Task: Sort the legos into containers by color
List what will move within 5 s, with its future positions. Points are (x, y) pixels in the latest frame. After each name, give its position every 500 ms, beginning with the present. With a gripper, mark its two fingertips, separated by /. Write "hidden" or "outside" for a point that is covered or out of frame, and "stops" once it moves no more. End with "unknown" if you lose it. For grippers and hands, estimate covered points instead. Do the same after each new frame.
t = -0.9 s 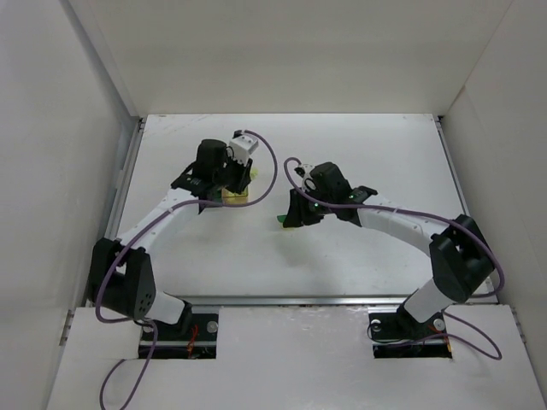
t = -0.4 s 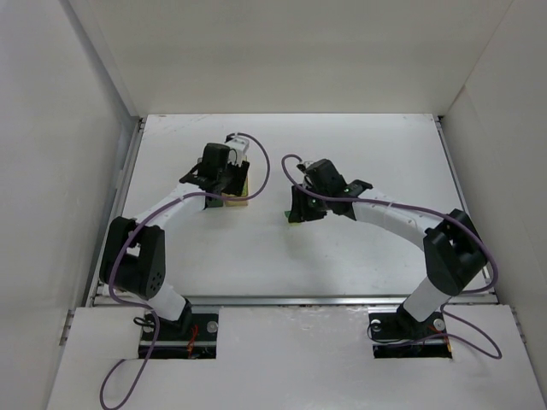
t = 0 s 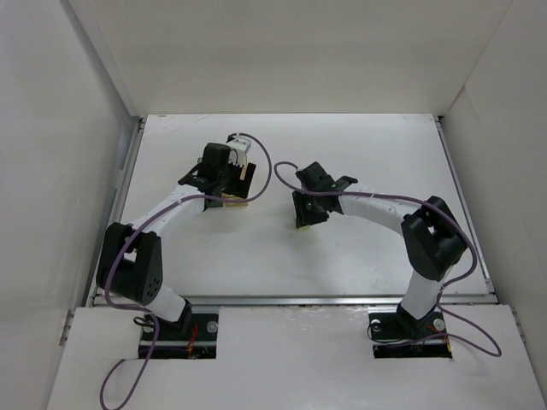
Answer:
dark green lego brick: hidden hidden hidden (292, 198) (290, 206) (286, 210) (285, 211) (268, 179) hidden hidden (215, 178)
lime green lego brick: (303, 225) hidden hidden (294, 206) (292, 214) (290, 218) (290, 219) (294, 228) hidden hidden hidden
robot's left gripper: (224, 178)/(247, 186) (224, 178)/(247, 187) (228, 179)/(247, 188) (262, 180)/(265, 213) (286, 196)/(277, 228) (290, 200)/(284, 228) (290, 206)/(287, 217) (269, 175)/(271, 183) (214, 170)/(223, 173) (197, 179)/(213, 182) (184, 178)/(213, 178)
robot's right gripper: (298, 226)/(307, 224) (297, 232)/(314, 228) (300, 234)/(310, 231) (294, 209)/(301, 202) (289, 222)/(295, 213) (289, 226)/(294, 216) (290, 224)/(295, 214) (293, 231)/(298, 222) (266, 210)/(273, 204) (242, 183)/(250, 179) (236, 176)/(245, 173)

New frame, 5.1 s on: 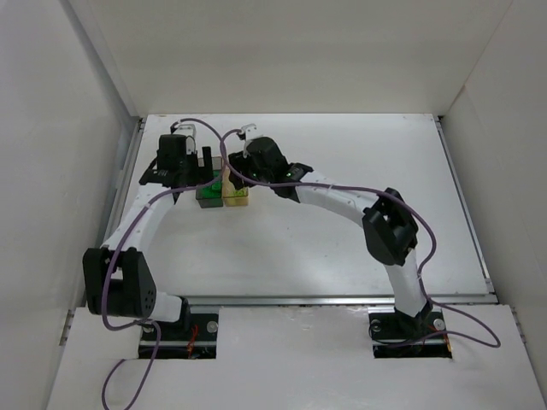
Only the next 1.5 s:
robot's left gripper: (181, 177)/(210, 175) (174, 179)/(205, 175) (128, 209)/(160, 198) (121, 213)/(153, 199)
robot's right gripper: (231, 177)/(246, 171) (238, 171)/(264, 161) (387, 163)/(417, 177) (402, 171)/(431, 188)

